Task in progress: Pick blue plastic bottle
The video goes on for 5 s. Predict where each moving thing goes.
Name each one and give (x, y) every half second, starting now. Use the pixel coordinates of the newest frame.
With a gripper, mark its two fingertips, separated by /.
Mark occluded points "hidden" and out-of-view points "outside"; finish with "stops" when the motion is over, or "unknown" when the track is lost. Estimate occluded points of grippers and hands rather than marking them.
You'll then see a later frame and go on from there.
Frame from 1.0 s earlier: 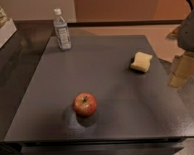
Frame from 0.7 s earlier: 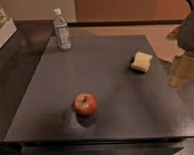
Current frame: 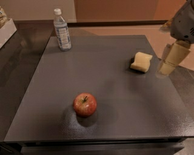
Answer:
clear plastic bottle with blue label: (62, 31) (62, 31) (62, 31) (62, 31) (62, 31) (62, 31) (62, 31) (62, 31) (62, 31) (63, 30) (66, 28)
robot gripper: (160, 76)/(161, 30) (141, 61)/(149, 22) (120, 49)/(135, 18) (101, 40)/(120, 14) (87, 33)/(105, 11) (75, 32)/(93, 12) (63, 31)/(81, 13) (55, 31)/(72, 14) (53, 33)/(68, 16) (56, 31)/(62, 24) (59, 28)/(64, 22)

